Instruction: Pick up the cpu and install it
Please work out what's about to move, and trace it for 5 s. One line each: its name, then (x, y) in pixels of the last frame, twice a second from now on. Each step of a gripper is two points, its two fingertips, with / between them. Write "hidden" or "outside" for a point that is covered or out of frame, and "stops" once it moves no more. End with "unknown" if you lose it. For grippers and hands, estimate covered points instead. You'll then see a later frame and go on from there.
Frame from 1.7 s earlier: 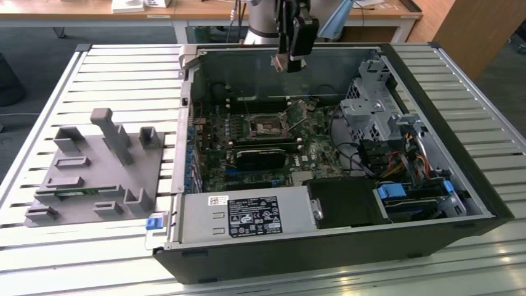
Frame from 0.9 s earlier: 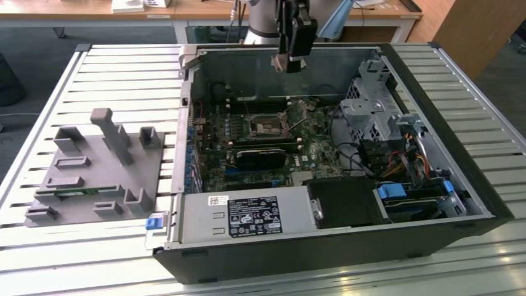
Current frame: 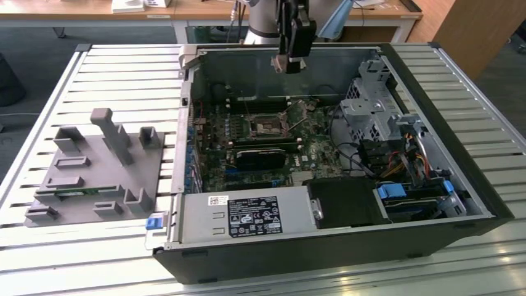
silver cpu chip: (288, 64) (288, 65) (288, 65) (288, 67) (288, 68) (287, 70) (286, 72) (285, 74) (284, 75) stops
gripper: (292, 79)/(286, 63) (291, 80)/(285, 64) (291, 81)/(285, 65) (291, 82)/(285, 66) (291, 84)/(285, 68) (291, 86)/(285, 70) (288, 88)/(283, 72) (287, 89)/(282, 73) stops

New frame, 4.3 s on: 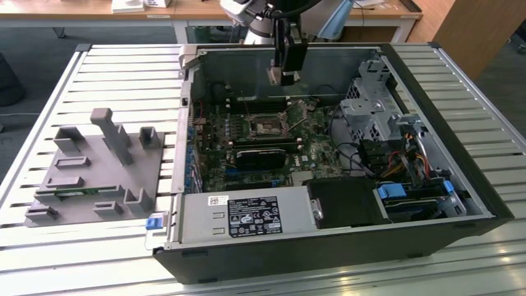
silver cpu chip: (284, 76) (283, 78) (282, 79) (282, 80) (281, 82) (280, 85) (280, 88) (279, 90) (278, 93) (277, 95) (276, 98)
gripper: (286, 91)/(281, 75) (286, 92)/(280, 76) (285, 93)/(280, 78) (285, 94)/(280, 79) (285, 96)/(280, 80) (285, 99)/(279, 84) (283, 103)/(279, 87) (282, 105)/(278, 90) (280, 107)/(276, 92) (278, 109)/(274, 94) (277, 111)/(273, 96)

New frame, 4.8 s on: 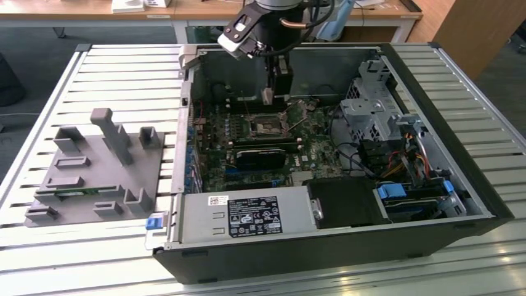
silver cpu chip: (276, 97) (275, 99) (275, 102) (274, 104) (274, 106) (273, 108) (272, 109) (271, 111) (270, 112) (270, 115) (269, 117)
gripper: (277, 110)/(273, 95) (276, 112)/(273, 97) (276, 115)/(272, 101) (276, 118)/(272, 103) (275, 120)/(272, 106) (274, 121)/(271, 107) (274, 123)/(270, 108) (273, 124)/(269, 110) (271, 125)/(268, 111) (270, 128)/(267, 114) (269, 130)/(266, 116)

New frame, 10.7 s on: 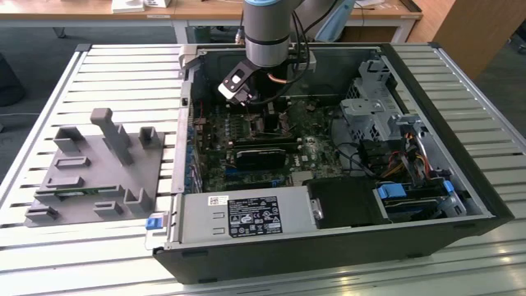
gripper: (269, 138)/(266, 122) (269, 138)/(266, 122) (269, 136)/(266, 120) (268, 134)/(266, 123) (268, 131)/(267, 126) (267, 128)/(267, 128) stops

